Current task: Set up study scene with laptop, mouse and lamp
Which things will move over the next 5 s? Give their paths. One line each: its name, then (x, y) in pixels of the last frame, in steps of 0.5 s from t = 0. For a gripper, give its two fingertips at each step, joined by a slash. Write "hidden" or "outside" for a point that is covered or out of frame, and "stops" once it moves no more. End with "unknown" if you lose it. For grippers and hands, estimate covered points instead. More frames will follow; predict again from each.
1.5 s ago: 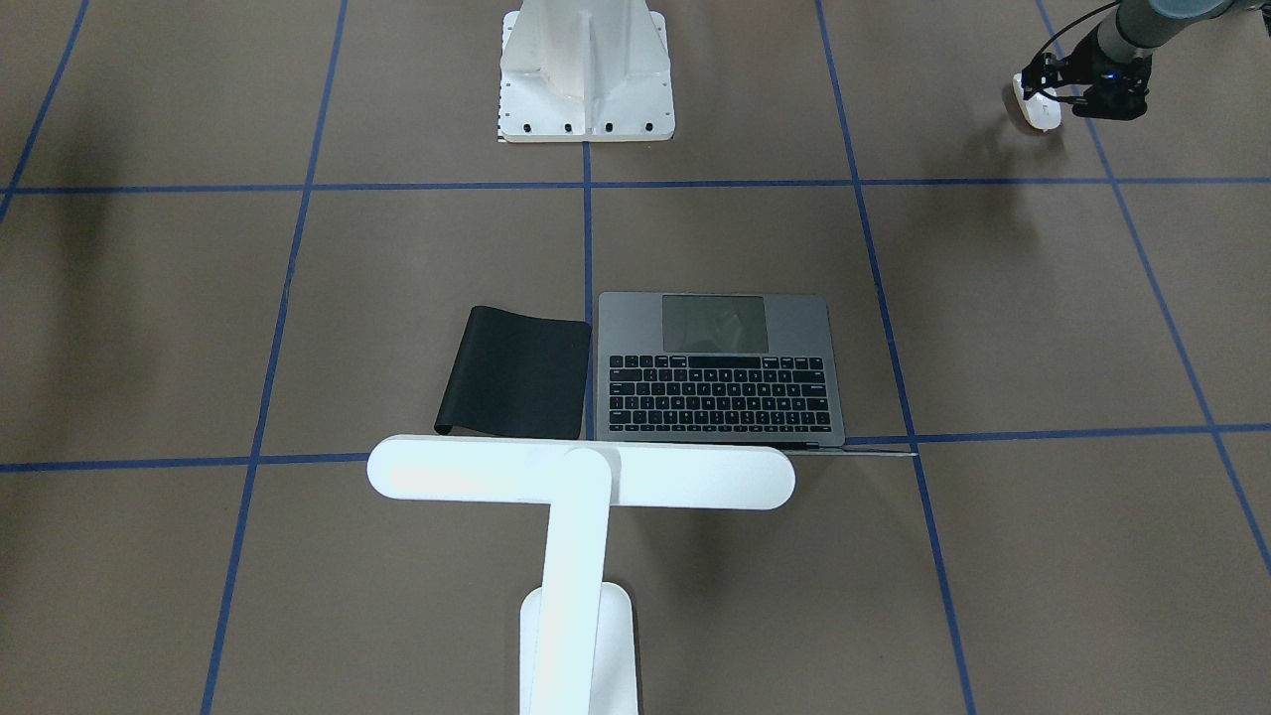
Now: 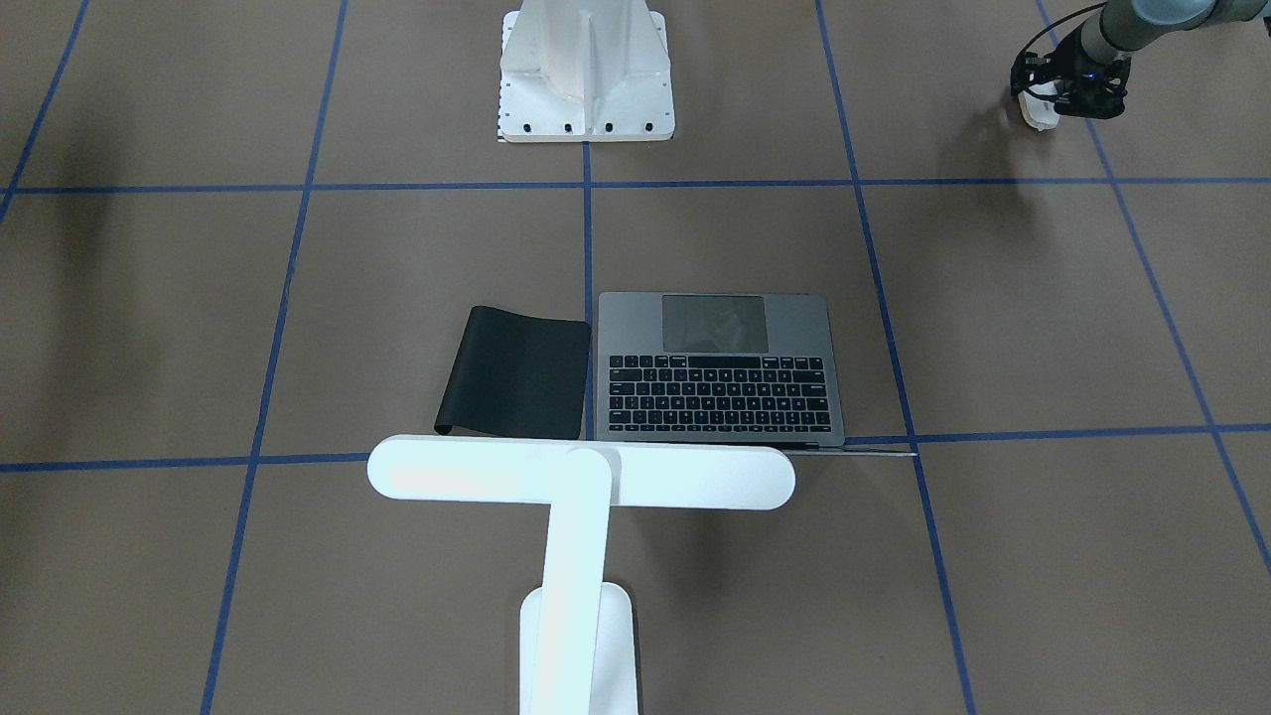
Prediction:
white computer mouse: (1037, 103) (1035, 85) (1024, 73) (945, 106) (852, 156) (759, 206) (667, 256) (602, 304) (538, 352) (512, 377) (512, 381)
robot's left gripper: (1048, 95)/(1013, 91) (1049, 70)/(1016, 63) (1020, 63)/(989, 54) (950, 100)/(918, 93) (881, 146)/(848, 139) (788, 191)/(750, 184) (683, 243)/(639, 239) (576, 311)/(529, 311) (540, 357)/(494, 359) (541, 352)/(478, 351) (561, 337)/(489, 333)

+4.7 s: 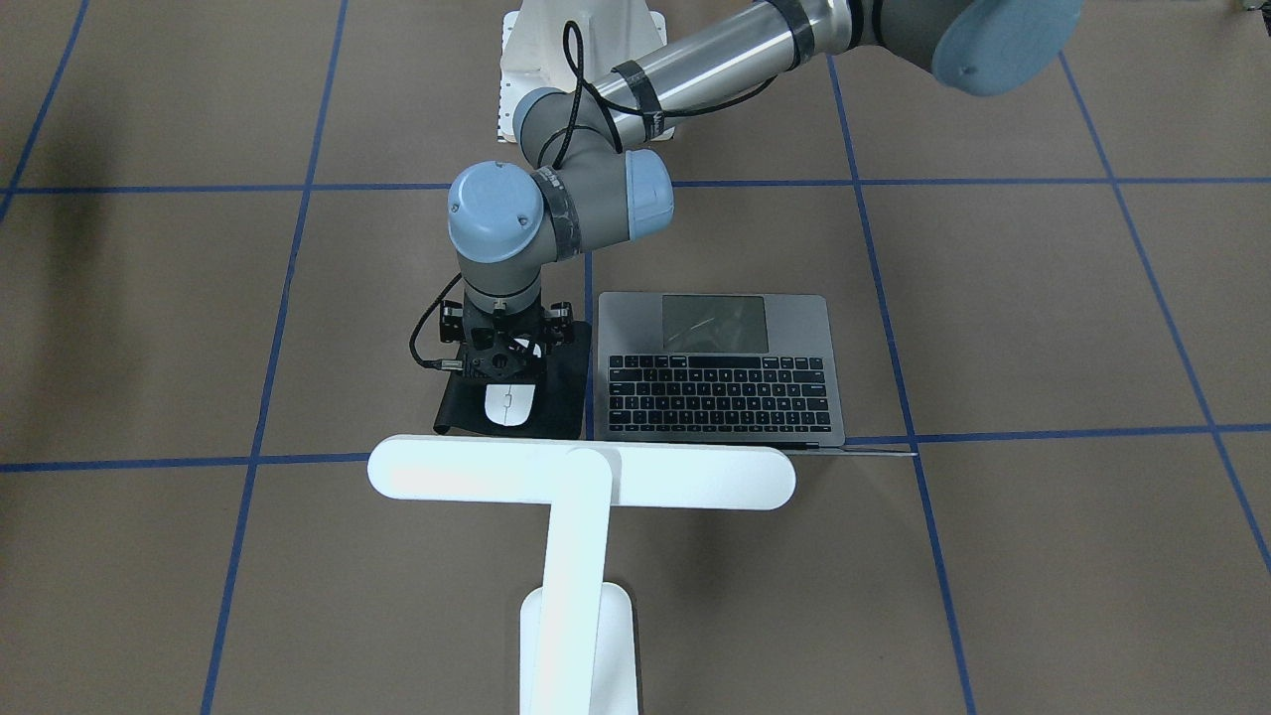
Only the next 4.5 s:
robot's left gripper: (544, 348)/(474, 345) (612, 319)/(540, 315) (795, 267)/(721, 251) (1030, 276)/(949, 253) outside/(1196, 233) outside outside stops

